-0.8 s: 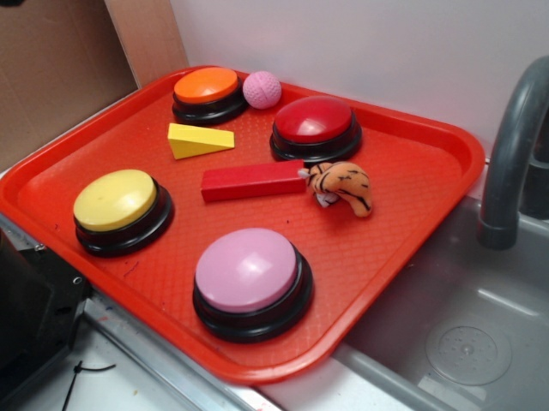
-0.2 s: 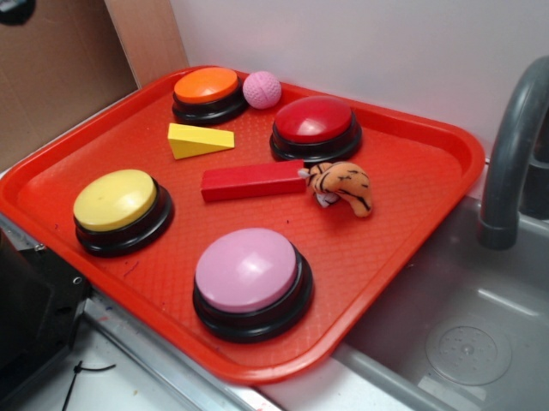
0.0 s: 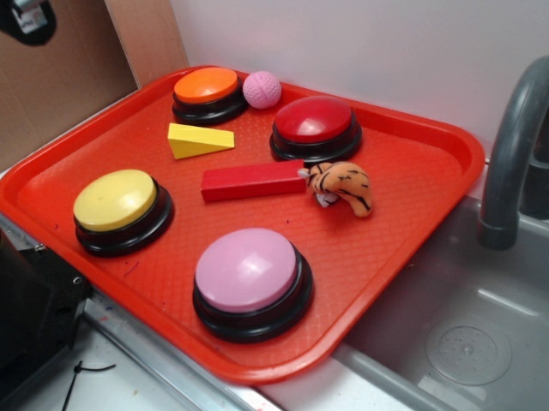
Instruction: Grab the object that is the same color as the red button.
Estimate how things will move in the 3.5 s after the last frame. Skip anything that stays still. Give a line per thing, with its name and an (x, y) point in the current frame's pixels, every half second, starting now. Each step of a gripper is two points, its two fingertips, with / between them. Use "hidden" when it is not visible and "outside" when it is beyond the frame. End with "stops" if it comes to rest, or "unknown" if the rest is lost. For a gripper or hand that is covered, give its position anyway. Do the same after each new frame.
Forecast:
red rectangular block: (254, 181) (254, 181) (254, 181) (254, 181) (254, 181) (254, 181) (240, 177) (193, 121)
robot's right gripper: (8, 13)/(46, 33) (87, 47)/(110, 86) (159, 93)/(175, 129) (207, 135)/(215, 173) (233, 161)/(239, 202) (245, 171)/(251, 212) (248, 174)/(253, 204) (184, 117)/(200, 142)

